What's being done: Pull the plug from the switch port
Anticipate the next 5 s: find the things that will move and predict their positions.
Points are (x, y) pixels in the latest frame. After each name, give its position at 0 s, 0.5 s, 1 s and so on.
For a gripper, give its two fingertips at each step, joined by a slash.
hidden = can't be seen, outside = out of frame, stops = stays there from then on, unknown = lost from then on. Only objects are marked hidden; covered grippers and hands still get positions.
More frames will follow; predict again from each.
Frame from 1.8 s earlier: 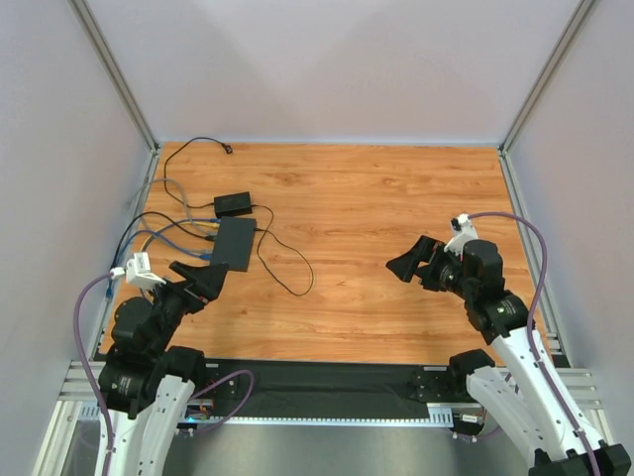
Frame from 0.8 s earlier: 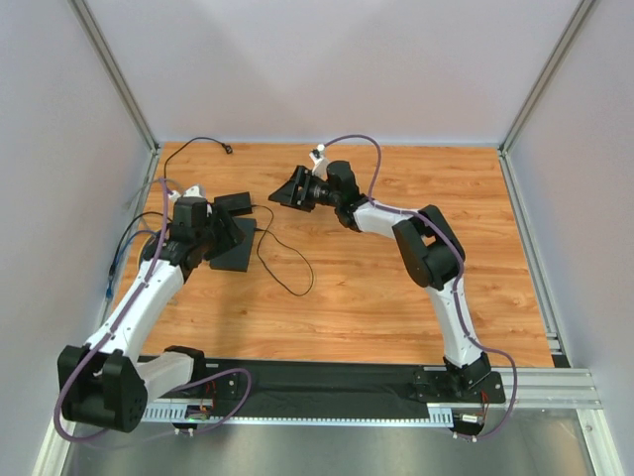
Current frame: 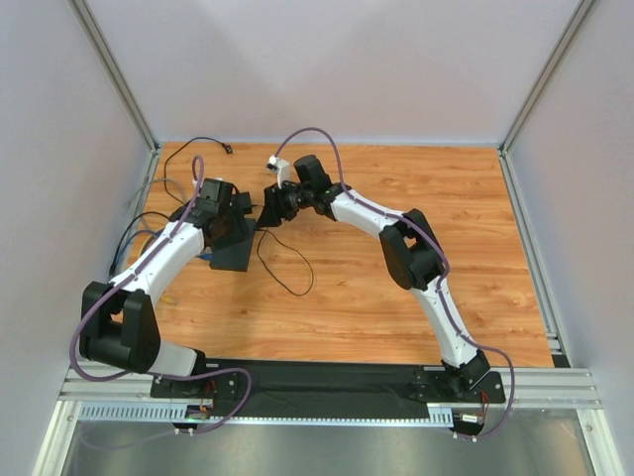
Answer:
robot's left gripper: (229, 244)/(246, 238) (232, 249)/(251, 244) (235, 245)/(253, 240) (243, 246)/(261, 240) (239, 248)/(255, 238) (229, 246)/(245, 235) (229, 248)/(245, 237) (227, 253)/(244, 243) (226, 251)/(246, 243) (218, 253)/(238, 247) (219, 247)/(239, 244)
robot's right gripper: (257, 225)/(265, 219) (256, 235)/(261, 229) (251, 225)/(257, 221) (260, 216)/(266, 216) (257, 207)/(266, 207) (263, 211)/(271, 212) (273, 209)/(281, 208) (301, 202)/(318, 198) (290, 204)/(309, 198) (265, 224)/(279, 219) (260, 217)/(270, 216)

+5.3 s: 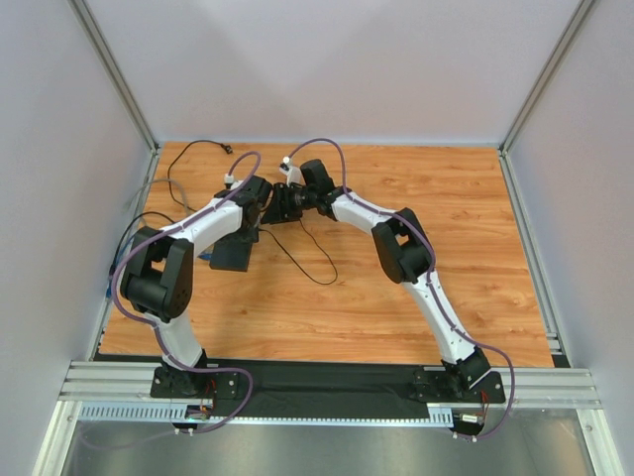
robot's left gripper: (223, 242)/(242, 242) (229, 240)/(248, 240) (233, 240)/(252, 239) stops
robot's right gripper: (261, 222)/(269, 222) (261, 222)/(266, 222) (261, 223)/(265, 223) (259, 225)/(263, 225) (256, 229)/(260, 229) stops

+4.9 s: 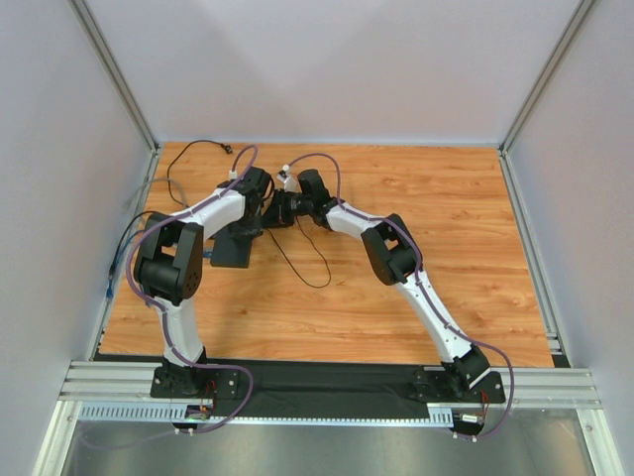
robot's left gripper: (237, 238)/(250, 237) (237, 238)/(250, 237) (237, 238)/(250, 237) (237, 238)/(251, 237) (236, 236)/(249, 235) (238, 237)/(251, 235) (242, 237)/(258, 232) (243, 265)/(258, 261) (243, 268)/(258, 265) (240, 272)/(255, 268) (239, 272)/(254, 268)
robot's right gripper: (258, 226)/(258, 226) (259, 226)/(259, 227) (263, 228)/(264, 228) (267, 230)/(267, 230) (274, 230)/(274, 230) (284, 221)/(284, 221) (294, 206)/(294, 206) (290, 192)/(294, 191) (292, 204)/(303, 202) (288, 207)/(295, 205) (297, 206)/(297, 206)

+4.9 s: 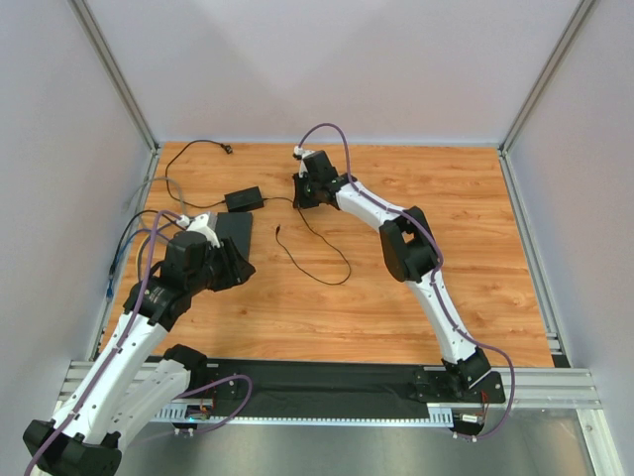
black power adapter with cords: (244, 201) (296, 202) (428, 210) (465, 231) (477, 239) stops
robot's left gripper: (239, 273)/(254, 268) (236, 269)/(251, 265) (238, 268)/(253, 263) (237, 269)/(252, 265) (237, 271)/(253, 266) (214, 254)/(228, 246) (201, 266)/(209, 258) (208, 264)/(213, 258) (204, 258)/(212, 252) (207, 256)/(215, 249) (219, 254)/(226, 247)
robot's right gripper: (295, 206)/(295, 206) (359, 192)/(359, 192) (464, 206)/(464, 206) (510, 233)/(510, 233) (478, 215)/(488, 222) (355, 182)/(375, 184) (255, 236)/(266, 233) (248, 235)/(256, 233) (243, 236)/(251, 235) stops

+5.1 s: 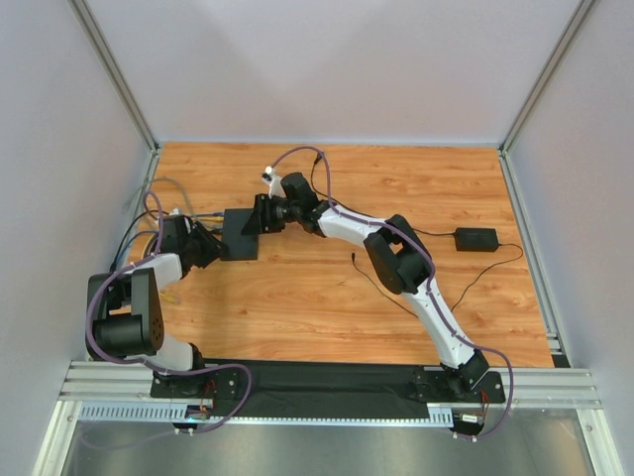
robot's left gripper: (221, 253)/(227, 247) (217, 256)/(223, 249) (217, 268)/(220, 260) (219, 254)/(220, 247) stops

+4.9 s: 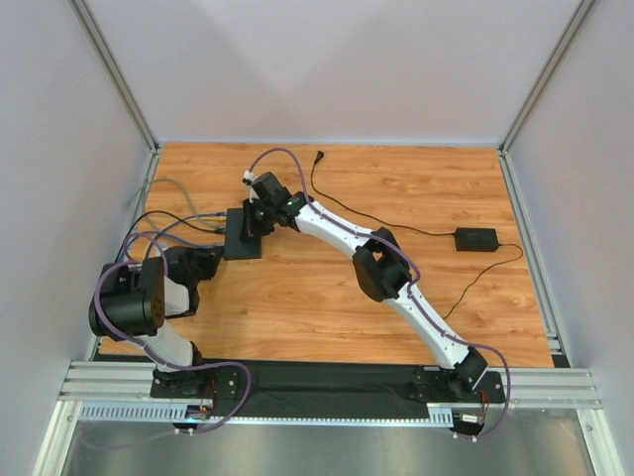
blue ethernet cable: (153, 235) (150, 233) (144, 229) (135, 218) (140, 198) (199, 184) (311, 181) (366, 193) (365, 223) (368, 231) (368, 231)
robot's left gripper: (220, 250)/(220, 249) (217, 252)/(217, 250) (208, 252)/(208, 251) (188, 238)/(188, 238) (175, 232)/(176, 232) (217, 226)/(217, 226) (310, 212)/(310, 212) (369, 237)/(369, 237) (341, 302)/(342, 302) (323, 289)/(345, 295) (238, 255)/(257, 250)
robot's right gripper: (243, 239)/(243, 239) (242, 240)/(242, 240) (242, 240)/(242, 240) (242, 240)/(242, 240) (239, 240)/(241, 240) (271, 226)/(280, 226) (402, 179)/(411, 184) (437, 185)/(445, 193) (436, 176)/(442, 185) (392, 173)/(403, 179) (310, 191)/(323, 190)

